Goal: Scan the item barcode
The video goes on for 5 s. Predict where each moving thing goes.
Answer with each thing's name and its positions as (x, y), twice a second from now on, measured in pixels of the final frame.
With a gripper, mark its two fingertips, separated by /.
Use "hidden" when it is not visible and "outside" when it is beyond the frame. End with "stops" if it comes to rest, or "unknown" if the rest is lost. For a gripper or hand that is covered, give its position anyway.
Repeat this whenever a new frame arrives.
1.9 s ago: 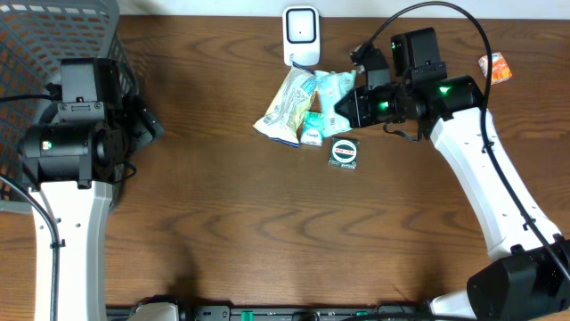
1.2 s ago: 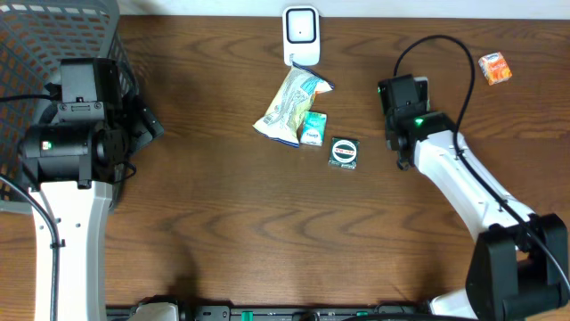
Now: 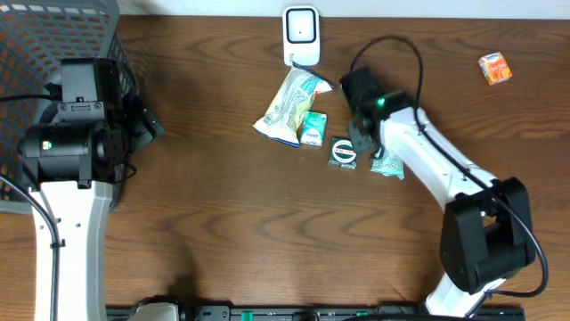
mint green wipes pouch: (387, 157) (385, 156) (380, 151) (366, 133) stops
robot's right gripper: (364, 141)/(391, 134) (378, 148)/(404, 148) (387, 158)/(387, 158) (376, 101)/(376, 101) (355, 68)/(355, 68) (330, 27)/(330, 27) (335, 60)/(348, 57) (379, 85)/(421, 82) (394, 88)/(437, 88) (384, 112)/(423, 113) (384, 116)/(417, 117)

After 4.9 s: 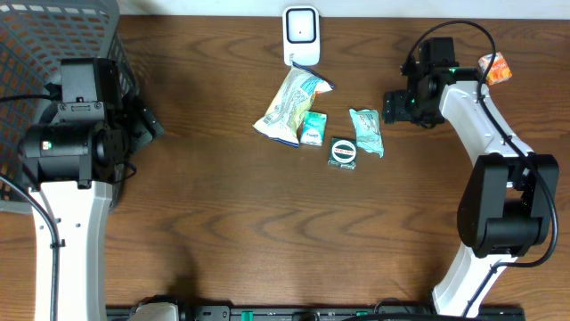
mint green wipes pouch: (367, 132) (367, 132) (367, 132) (369, 130) (360, 92) (330, 18) (302, 12) (291, 7) (368, 9) (473, 87) (484, 92)
robot's right gripper: (384, 114)/(416, 115) (376, 123)/(408, 125) (366, 127)/(392, 129) (368, 135)/(377, 135) (373, 86)/(373, 86) (327, 9)/(327, 9) (304, 12)/(305, 12) (301, 17)/(301, 17) (381, 24)/(382, 24) (469, 67)/(501, 65) (426, 86)/(462, 96)

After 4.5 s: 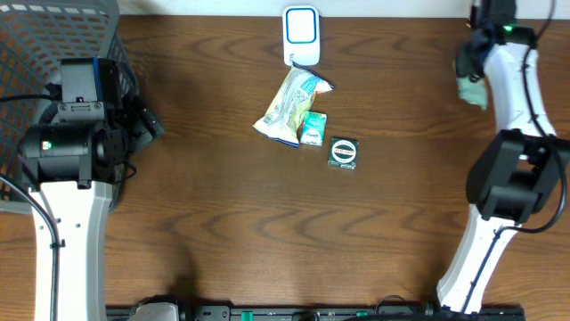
mint green wipes pouch: (473, 87) (484, 92) (491, 95) stops
robot's right gripper: (469, 67)/(501, 65) (426, 86)/(462, 96) (361, 98)/(393, 105) (332, 107)/(365, 110) (302, 117)/(336, 118) (275, 112)/(308, 107) (272, 115)/(306, 110) (284, 131)/(311, 130) (303, 126)/(333, 127) (306, 126)/(332, 125) (313, 119)/(331, 120)

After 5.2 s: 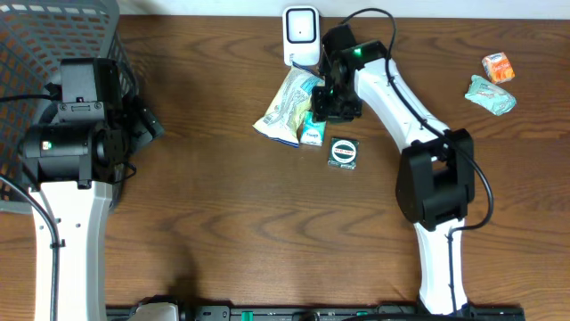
small teal tissue pack: (313, 128) (321, 130) (368, 117) (387, 111) (388, 113) (381, 114) (373, 117) (372, 119) (371, 120) (358, 113) (335, 99)
dark green square box with round white label: (344, 152) (344, 152) (353, 154) stops
robot's right gripper: (314, 121)/(327, 122) (326, 128)/(337, 130) (394, 107)/(405, 111) (380, 107)/(392, 112) (390, 105)/(401, 112) (388, 110)/(394, 114) (374, 119)/(383, 121) (376, 108)/(400, 113) (371, 118)/(382, 120) (353, 116)/(353, 116) (339, 93)/(339, 93)

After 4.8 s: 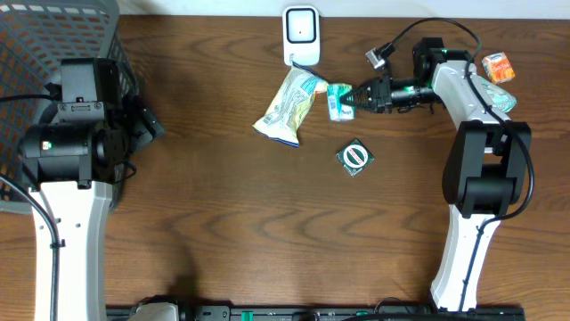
small teal tissue pack: (340, 102) (327, 95) (316, 86) (304, 77) (297, 79) (290, 82) (287, 86) (289, 89) (300, 89) hidden hidden
robot's right gripper: (342, 98)/(342, 98) (327, 91)/(327, 91) (314, 69)/(314, 69) (306, 71)/(306, 71) (294, 77)/(294, 77) (292, 78)/(292, 78) (288, 83)/(288, 83) (288, 88)/(288, 88) (308, 66)/(308, 66) outside (309, 15)/(309, 15)

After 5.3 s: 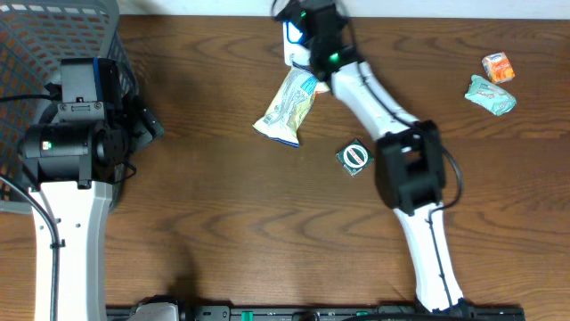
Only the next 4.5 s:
robot's right gripper: (323, 13)/(323, 13) (471, 43)/(473, 42) (463, 71)/(506, 65) (363, 88)/(389, 95) (307, 135)/(343, 129) (328, 164)/(369, 153) (331, 150)/(377, 135) (355, 144)/(396, 136) (353, 144)/(387, 132) (334, 162)/(363, 140)

